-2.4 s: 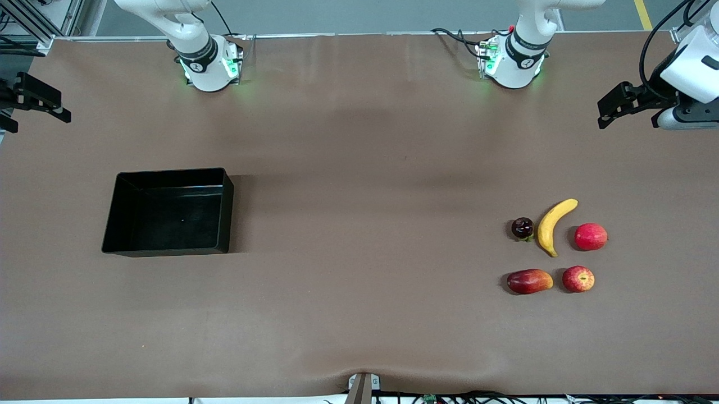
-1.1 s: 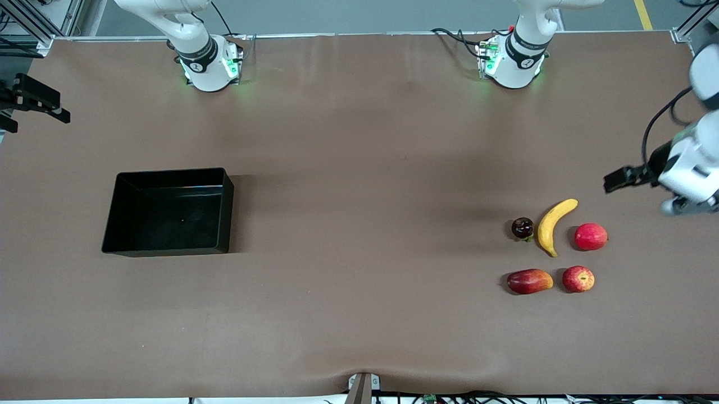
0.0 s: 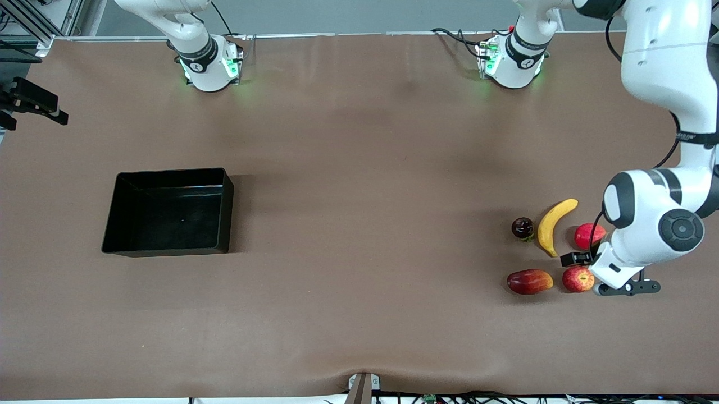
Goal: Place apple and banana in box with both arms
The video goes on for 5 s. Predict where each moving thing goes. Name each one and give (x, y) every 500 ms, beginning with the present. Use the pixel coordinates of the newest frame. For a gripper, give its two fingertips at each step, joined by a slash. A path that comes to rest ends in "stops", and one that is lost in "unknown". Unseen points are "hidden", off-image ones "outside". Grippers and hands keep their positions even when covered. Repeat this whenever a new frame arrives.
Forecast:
black box: (169, 212) (169, 212) (169, 212) (169, 212) (169, 212) (169, 212) (169, 212) (169, 212) (170, 212) (171, 212) (183, 208)
red-yellow apple: (577, 279) (577, 279) (577, 279) (574, 277) (564, 262) (544, 239) (530, 228) (528, 221) (532, 217) (535, 212) (537, 210)
robot's left gripper: (567, 264)/(601, 261) (569, 276)/(602, 272) (565, 280)/(596, 276) (558, 283)/(583, 282) (555, 262)/(582, 262) (529, 237)/(558, 235) (514, 228)/(543, 225) (521, 216)/(550, 213) (522, 210)/(552, 207) stops
robot's right gripper: (17, 125)/(65, 120) (16, 125)/(65, 120) (16, 125)/(64, 120) (15, 125)/(63, 120) (14, 125)/(62, 121) (31, 142)/(75, 139) (63, 174)/(102, 172) (80, 201)/(114, 203) (96, 215)/(126, 215) (110, 216)/(126, 214) (119, 211)/(121, 211)

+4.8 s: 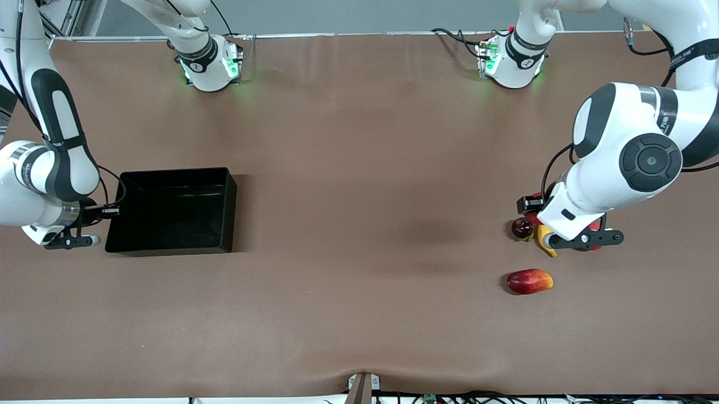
black box: (172, 212) (196, 204) (220, 195) (296, 190) (365, 198) (385, 203) stops
red-yellow apple: (537, 210) (538, 210) (538, 210) (538, 210) (538, 210) (538, 210) (530, 208) (485, 202) (446, 200) (430, 197) (416, 195)
robot's left gripper: (525, 210)/(556, 208) (526, 210)/(557, 208) (527, 210)/(557, 208) (527, 210)/(557, 208) (527, 210)/(558, 208) (527, 210)/(558, 208) (518, 209)/(549, 206) (475, 202)/(504, 198) (440, 202)/(465, 196) (411, 197)/(434, 191) (397, 201)/(419, 194)
robot's right gripper: (118, 215)/(121, 214) (117, 205)/(118, 205) (152, 201)/(154, 201) (237, 196)/(238, 196) (311, 197)/(313, 197) (328, 202)/(336, 202) (287, 195)/(319, 197) (217, 185)/(252, 189) (117, 170)/(158, 175) (56, 134)/(103, 138) (48, 130)/(93, 126)

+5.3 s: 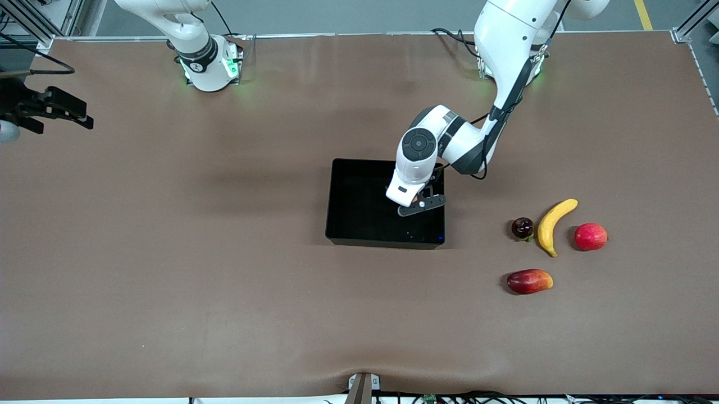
robot's left gripper: (397, 197)/(418, 191) (396, 196)/(417, 190) (393, 195)/(421, 187) (400, 192)/(431, 184) (455, 209)/(491, 206) (506, 211)/(541, 218) (541, 211)/(572, 225) (539, 208)/(567, 226) (550, 204)/(575, 225) (540, 208)/(564, 228) (544, 216)/(553, 223)
robot's right gripper: (44, 129)/(90, 124) (31, 127)/(79, 123) (23, 126)/(71, 123) (29, 128)/(77, 123) (27, 129)/(75, 125) (26, 130)/(75, 126) (26, 130)/(75, 126) (26, 137)/(75, 134) stops

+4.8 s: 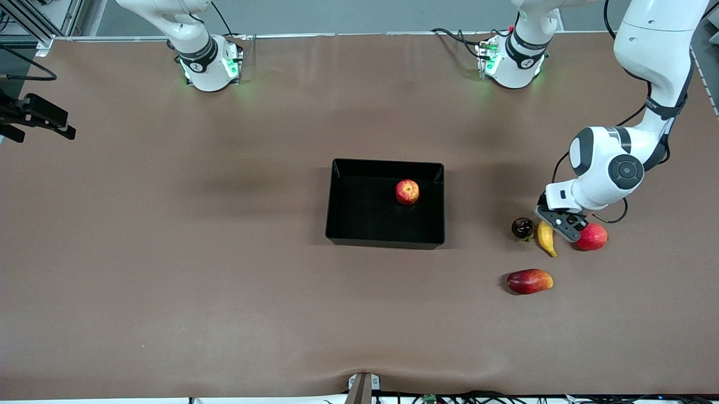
yellow banana: (553, 226) (552, 222) (551, 218) (549, 214) (496, 208) (444, 201) (406, 198) (387, 198) (375, 200) (367, 203) (363, 203)
robot's left gripper: (542, 213)/(557, 225) (547, 219)/(557, 226) (571, 208)/(581, 216) (542, 199)/(554, 206) (489, 195)/(502, 199) (426, 190)/(439, 191) (397, 194)/(410, 195) (373, 194)/(385, 194) (362, 196)/(374, 197) (355, 202)/(366, 202) (352, 202)/(363, 203)

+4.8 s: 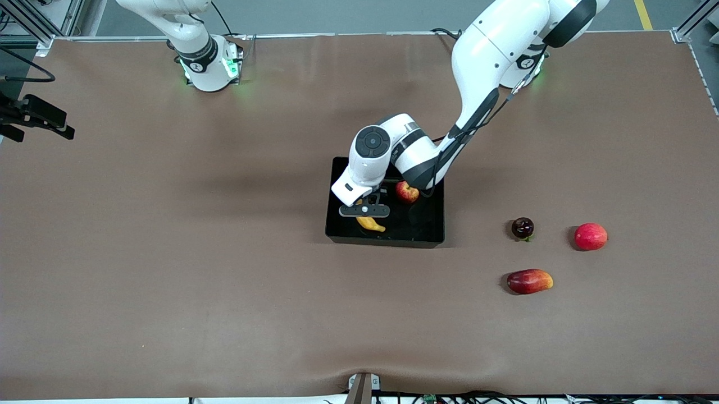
robot's left gripper: (353, 202)/(364, 202) (353, 203)/(364, 203) (346, 206)/(371, 207) (362, 218)/(394, 217) (423, 233)/(461, 227) (478, 226)/(518, 218) (547, 207)/(594, 201) (576, 191)/(626, 187) (596, 168)/(648, 169) (604, 143)/(655, 148) (611, 111)/(662, 114)

